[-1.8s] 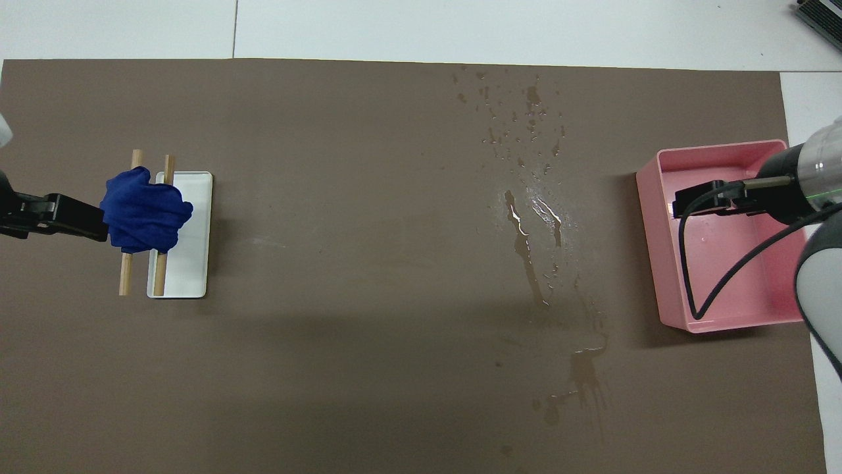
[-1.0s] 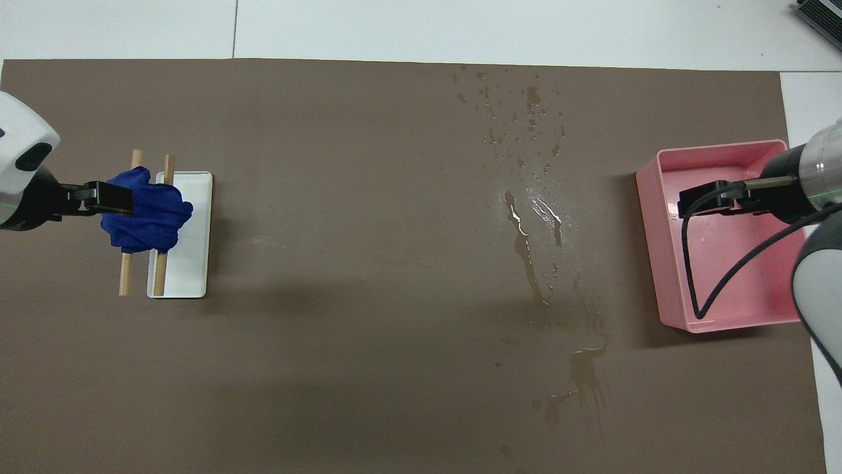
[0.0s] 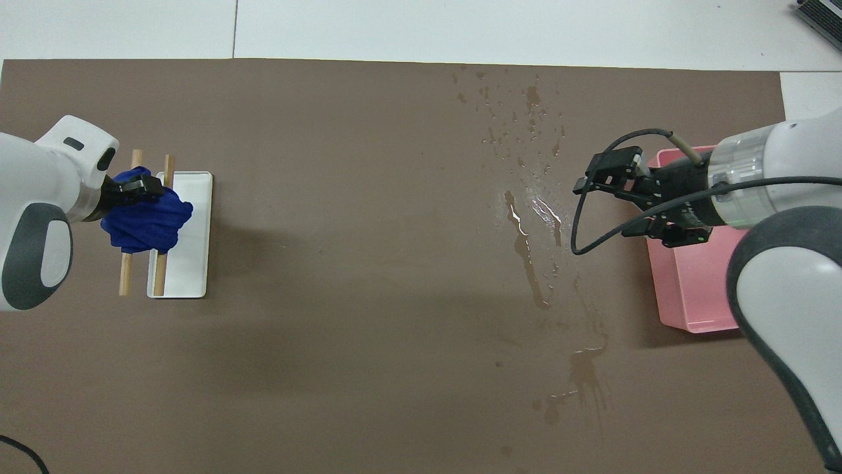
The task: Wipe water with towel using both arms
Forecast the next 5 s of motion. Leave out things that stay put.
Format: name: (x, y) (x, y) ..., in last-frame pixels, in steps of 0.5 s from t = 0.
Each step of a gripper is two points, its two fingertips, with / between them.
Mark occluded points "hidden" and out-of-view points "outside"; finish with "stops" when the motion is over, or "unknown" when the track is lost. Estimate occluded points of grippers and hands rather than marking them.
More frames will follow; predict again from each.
blue towel: (145, 212) (138, 215) (153, 211) (252, 196) (337, 219) (372, 236) (384, 231) (388, 227) (385, 230) (415, 237) (497, 244)
robot's left gripper: (148, 194)/(101, 208) (131, 198)/(112, 204) (141, 180)/(131, 189) (232, 172)/(229, 186) (325, 206)/(321, 220) (359, 218)/(356, 233) (380, 215)/(377, 230) (382, 210)/(380, 225) (386, 197)/(378, 246) (307, 155)/(278, 208) (235, 174)/(176, 192)
robot's right gripper: (613, 228)/(570, 188) (524, 235)/(502, 183) (464, 230)/(459, 170) (400, 233)/(405, 171) (388, 233)/(395, 172) (389, 233)/(396, 172) (390, 224)/(396, 176) (390, 207)/(390, 192) (391, 207)/(390, 195) (419, 216)/(414, 205) (492, 222)/(484, 218)

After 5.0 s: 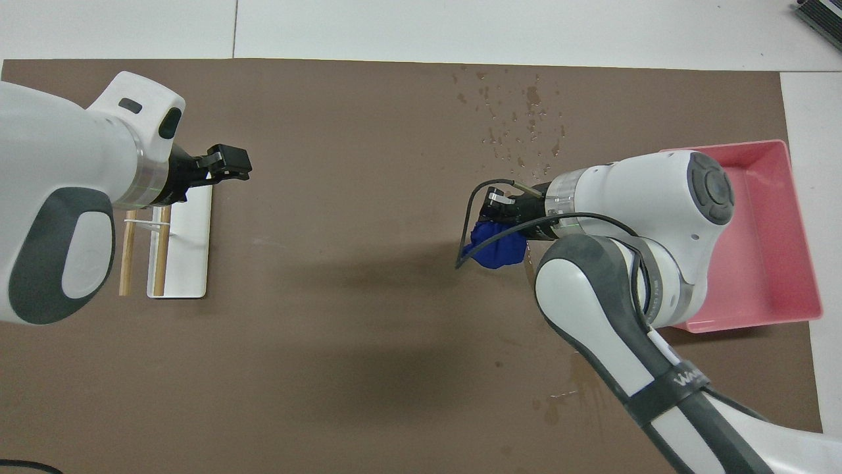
blue towel: (496, 244) (527, 252) (536, 241) (530, 211) (526, 179) (521, 175) (521, 181) (525, 189) hidden hidden hidden
robot's left gripper: (238, 172)/(180, 192) (150, 209)/(84, 211) (123, 224)/(50, 226) (131, 227)/(58, 228) stops
robot's right gripper: (489, 221)/(481, 216) (522, 239)/(513, 239) (539, 211)/(531, 212) (521, 166)/(512, 167) (513, 140)/(504, 142) (513, 145)/(504, 147) (510, 160)/(501, 162) (515, 184)/(507, 185) (519, 218)/(519, 218) (522, 235)/(522, 235) (525, 260)/(525, 260)

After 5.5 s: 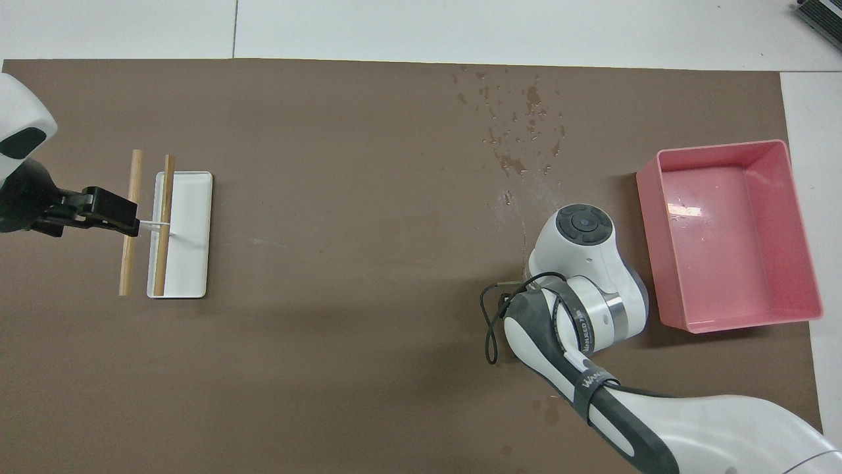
blue towel: hidden (543, 327) (539, 294) (525, 242) (515, 162) (532, 138) (527, 139) (515, 146) (510, 152) (511, 170) (519, 198)
robot's right gripper: (527, 314)/(527, 314) (548, 313)/(548, 313) (532, 262)/(532, 262) (513, 195)/(513, 195) (504, 138)/(504, 138) (536, 112)/(536, 112) (521, 117)/(521, 117) (498, 122)/(498, 122) (501, 149)/(501, 149) (504, 173)/(504, 173) (512, 208)/(512, 208)

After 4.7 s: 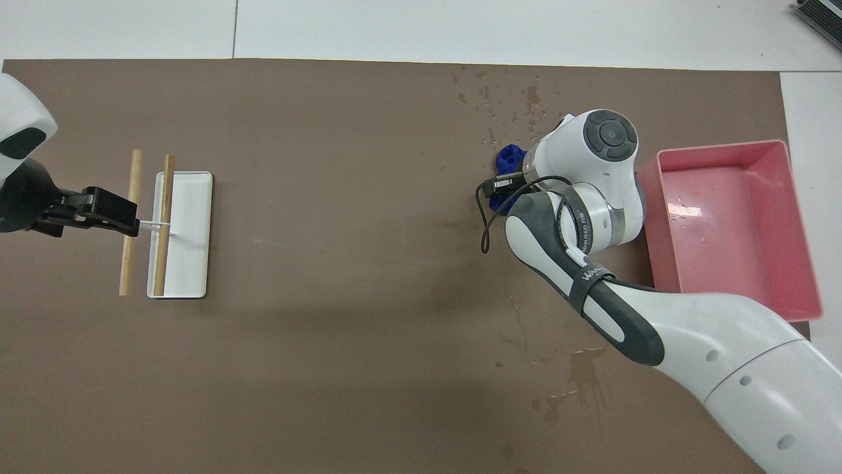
blue towel: (513, 180) (524, 210) (543, 239) (609, 236) (749, 215) (785, 216) (739, 217) (702, 230) stops
robot's right gripper: (508, 188)/(508, 188) (522, 217)/(522, 217) (547, 228)/(547, 228) (606, 220)/(606, 220) (758, 210)/(758, 210) (806, 208)/(806, 208) (741, 211)/(741, 211) (764, 198)/(731, 216) outside/(798, 190) outside/(789, 203) (819, 227)/(745, 228)

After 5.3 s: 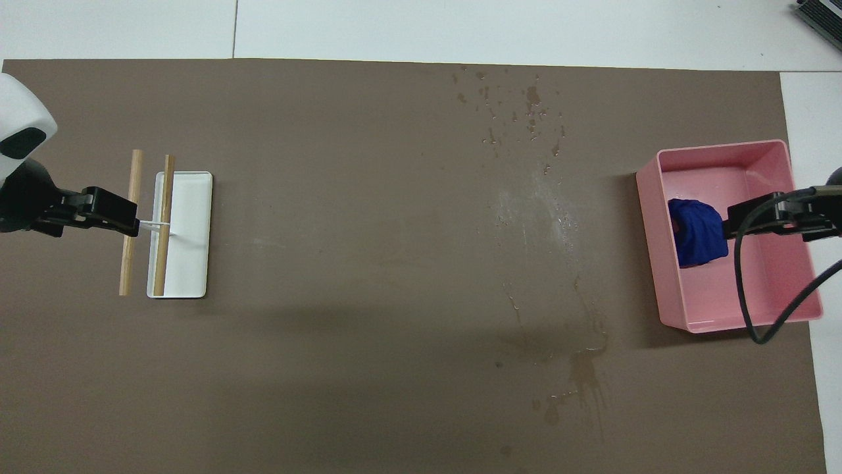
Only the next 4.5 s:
robot's right gripper: (806, 233)/(731, 231) (803, 202)/(731, 197) (777, 193)/(706, 192) (757, 202)/(687, 204) (761, 203)/(691, 204) (769, 201)/(699, 205) (784, 200)/(714, 204) stops

